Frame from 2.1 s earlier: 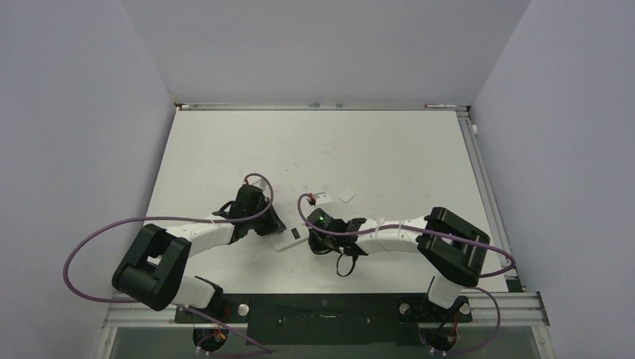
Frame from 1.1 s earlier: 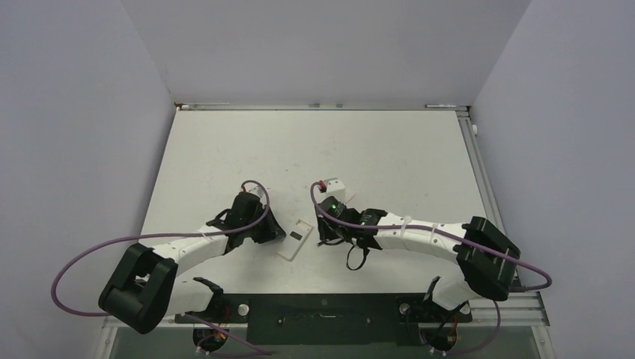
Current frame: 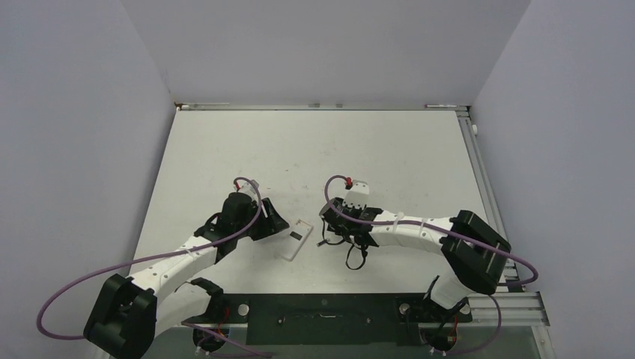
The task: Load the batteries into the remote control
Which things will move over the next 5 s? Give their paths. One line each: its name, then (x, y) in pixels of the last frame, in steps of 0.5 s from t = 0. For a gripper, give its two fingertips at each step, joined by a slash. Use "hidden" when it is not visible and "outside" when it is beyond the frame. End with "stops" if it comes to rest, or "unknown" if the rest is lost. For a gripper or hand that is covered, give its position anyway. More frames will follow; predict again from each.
robot's left gripper: (275, 228)/(287, 224) (276, 229)/(288, 225) (276, 230)/(288, 226) (276, 230)/(288, 226) (276, 231)/(288, 227) (276, 231)/(288, 227) (276, 235)/(288, 231) (279, 238)/(290, 234) (284, 242)/(292, 238) (281, 241)/(291, 237) (269, 238)/(283, 232)
robot's right gripper: (334, 222)/(346, 225) (335, 225)/(345, 227) (335, 225)/(343, 227) (337, 228)/(340, 228) (338, 226)/(342, 226) (332, 223)/(336, 223) (322, 224)/(325, 222) (323, 224)/(325, 221) (318, 223)/(320, 220) (313, 223)/(315, 220) (308, 222)/(309, 218)

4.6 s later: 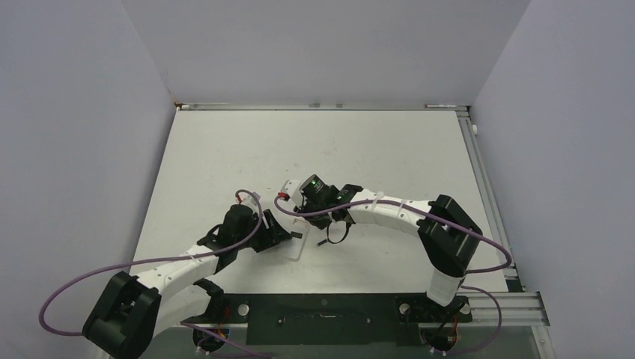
robot's left gripper: (279, 240)/(290, 236) (268, 238)/(283, 231) (265, 239)/(280, 231) (265, 241)/(280, 233) stops

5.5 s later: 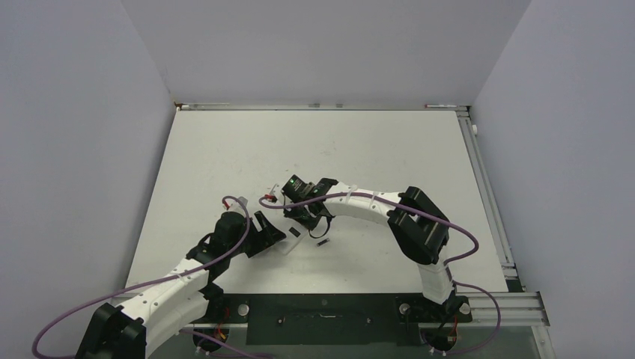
robot's left gripper: (269, 243)/(284, 234) (269, 244)/(284, 235) (269, 244)/(284, 236) (269, 245)/(284, 236) (269, 241)/(285, 233) (270, 232)/(284, 226) (275, 234)/(285, 230) (278, 234)/(287, 231) (283, 240)/(291, 236) (281, 242)/(293, 237) (274, 235)/(285, 230)

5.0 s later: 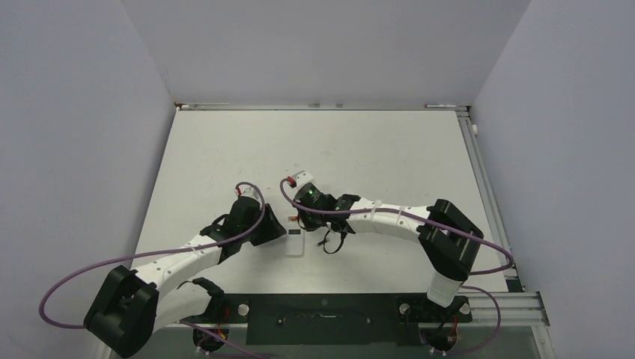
robot's left gripper: (273, 234)/(284, 230) (276, 237)/(286, 234) (279, 238)/(288, 235) (280, 237)/(289, 234) (280, 237)/(289, 234) (280, 237)/(289, 234) (277, 237)/(288, 233) (274, 225)/(287, 219) (284, 221)/(292, 216) stops
robot's right gripper: (303, 222)/(306, 220) (296, 222)/(299, 220) (293, 219)/(296, 218) (291, 220)/(294, 219) (291, 220)/(294, 219) (291, 219)/(294, 218) (293, 213)/(300, 210) (306, 215)/(315, 212) stops

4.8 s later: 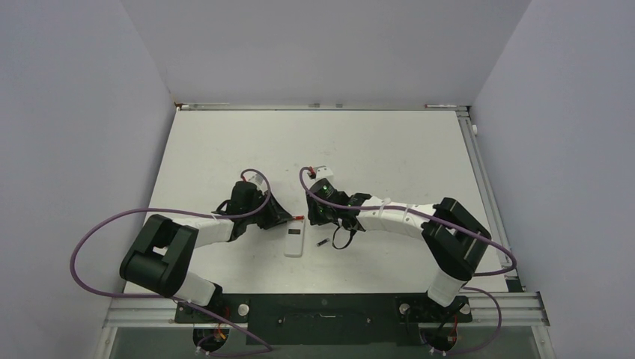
robot's right gripper: (309, 216)/(316, 215) (308, 218)/(315, 216) (305, 217)/(312, 215) (302, 215)/(308, 214) (301, 215)/(305, 215) (301, 216)/(304, 215) (300, 215)/(303, 215) (297, 216)/(300, 215) (299, 214)/(304, 213) stops

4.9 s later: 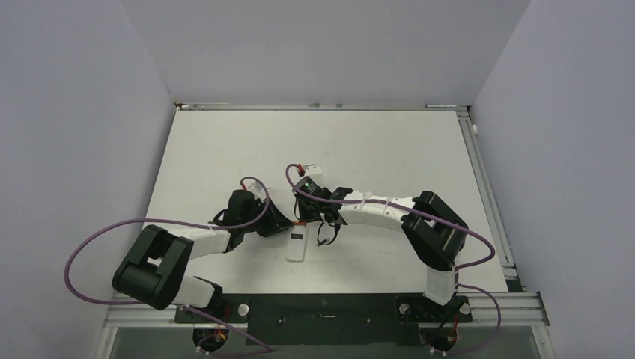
robot's right gripper: (301, 215)/(308, 214) (302, 220)/(308, 219) (302, 221)/(306, 220) (302, 221)/(306, 221) (302, 222)/(306, 222) (301, 221)/(305, 221) (301, 221)/(304, 220) (295, 222)/(299, 221) (296, 222)/(300, 221) (303, 219)/(308, 218) (322, 231)/(326, 230)

